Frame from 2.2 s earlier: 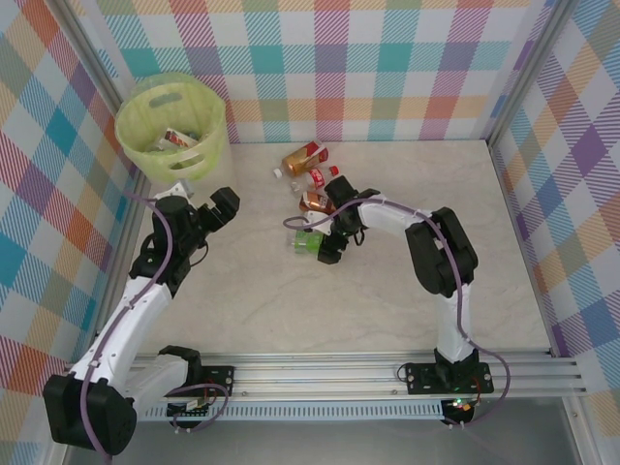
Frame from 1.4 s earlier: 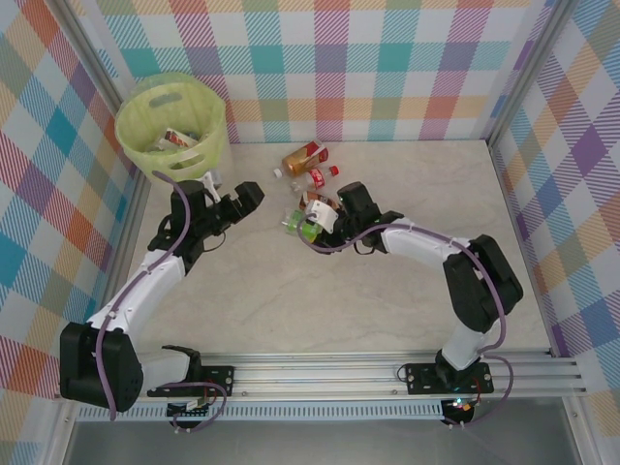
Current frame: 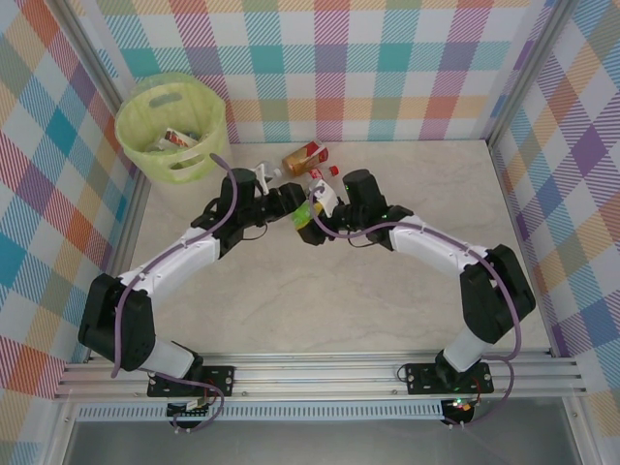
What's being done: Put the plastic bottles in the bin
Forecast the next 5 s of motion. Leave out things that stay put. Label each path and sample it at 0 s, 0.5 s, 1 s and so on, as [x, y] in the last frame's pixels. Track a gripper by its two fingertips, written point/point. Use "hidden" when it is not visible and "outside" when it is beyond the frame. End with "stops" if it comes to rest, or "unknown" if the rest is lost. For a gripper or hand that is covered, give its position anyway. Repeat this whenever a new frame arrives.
clear bottle with green label: [303, 213] [280, 174] [224, 117] [160, 97] [164, 108] [182, 119] [185, 126] stops
robot's left gripper: [293, 200]/[305, 194] [265, 158]/[281, 153] [204, 94]/[227, 89] [133, 96]/[149, 81] [138, 102]/[147, 84] [141, 89]/[159, 58] [138, 100]/[163, 72] [113, 106]/[147, 79] [129, 148]/[162, 124] [169, 176]/[196, 155] [218, 207]/[240, 190]
robot's right gripper: [296, 230]/[307, 212] [313, 214]/[337, 187] [336, 208]/[367, 187] [335, 212]/[365, 188] [334, 216]/[363, 192] [335, 217]/[364, 193] [334, 215]/[364, 195] [333, 212]/[355, 193] [341, 223]/[353, 204] [338, 227]/[344, 213] [335, 240]/[339, 231]

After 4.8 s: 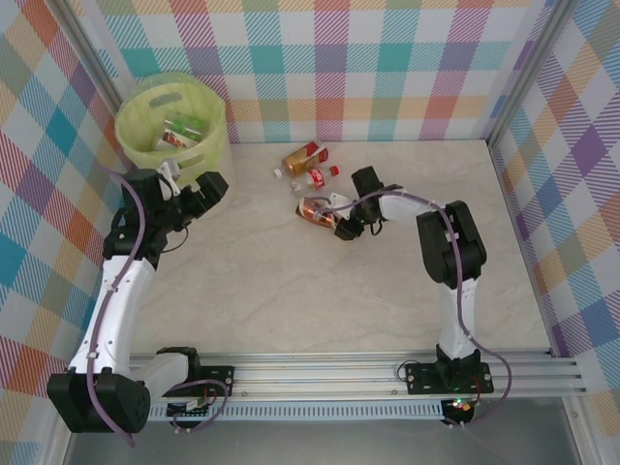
brown coffee bottle: [321, 214] [313, 215] [305, 215] [302, 217] [296, 218] [276, 203] [244, 160] [201, 113] hidden hidden hidden
robot's left gripper: [201, 201]/[224, 182] [240, 211]/[260, 196] [280, 219]/[299, 205] [291, 208]/[304, 198] [288, 205]/[298, 196] [262, 193]/[276, 186] [231, 142]/[251, 138] [170, 85]/[196, 85] [126, 76]/[152, 77] [127, 91]/[166, 96] [146, 85]/[187, 92]
robot's right gripper: [337, 233]/[340, 224] [328, 241]/[332, 232] [315, 240]/[320, 232] [309, 242]/[314, 234] [307, 240]/[322, 215] [329, 204]/[360, 188] [337, 194]/[371, 181] [337, 193]/[371, 180] [336, 199]/[369, 185] stops

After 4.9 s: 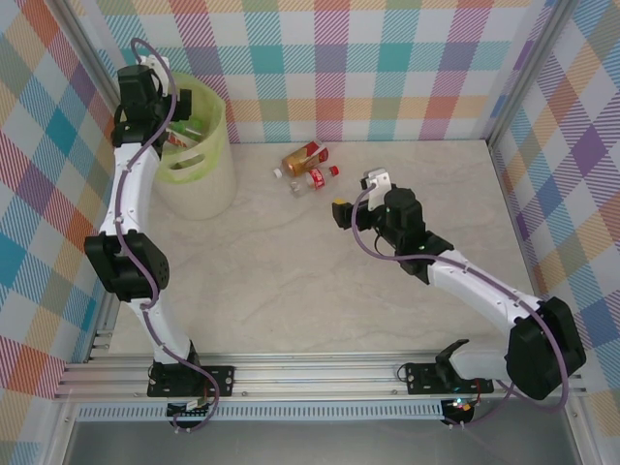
clear cola bottle with red cap: [314, 180] [314, 180] [314, 180] [314, 180] [315, 180] [317, 182] [318, 180] [305, 147] [248, 103] [192, 109] [193, 110]
robot's left gripper: [139, 87]/[180, 93] [199, 79]/[239, 90] [270, 122]/[303, 129] [289, 156]/[316, 167] [294, 181]/[317, 192] [299, 189]/[319, 199] [306, 194]/[322, 201] [304, 172]/[322, 178] [207, 105]/[232, 106] [180, 118]/[218, 109] [271, 131]/[303, 135]
robot's right gripper: [337, 200]/[370, 188] [338, 201]/[371, 189] [342, 199]/[377, 191] [354, 202]/[389, 196] [359, 202]/[395, 196] [360, 204]/[396, 198] [358, 211]/[393, 203] [361, 213]/[396, 203] [352, 215]/[386, 203] stops

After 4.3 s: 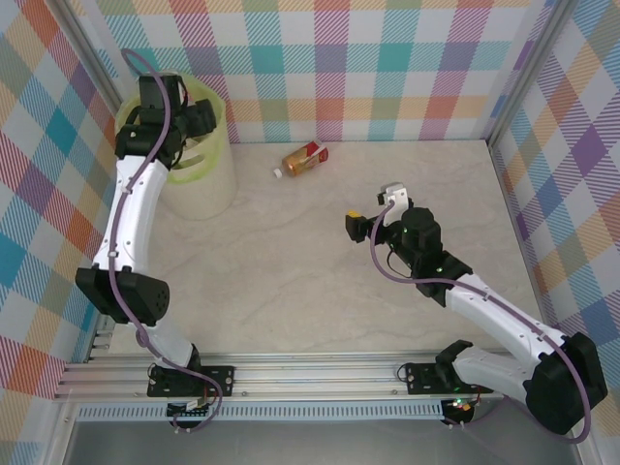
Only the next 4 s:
amber tea bottle with white cap: [302, 159] [302, 159] [302, 159] [303, 159] [299, 140] [286, 93] [190, 100] [167, 116] [169, 131]
robot's left gripper: [171, 119]/[204, 112] [244, 119]/[280, 118] [282, 145]/[310, 153] [280, 162]/[305, 171] [290, 166]/[302, 171] [280, 126]/[295, 131] [144, 119]/[168, 114] [135, 147]/[175, 133] [138, 252]/[173, 234]
robot's right gripper: [350, 212]/[384, 200] [351, 211]/[385, 200] [356, 211]/[391, 201] [359, 213]/[394, 203] [357, 210]/[393, 200] [353, 207]/[388, 196] [346, 199]/[381, 187] [379, 200]/[416, 194] [413, 234]/[446, 236]

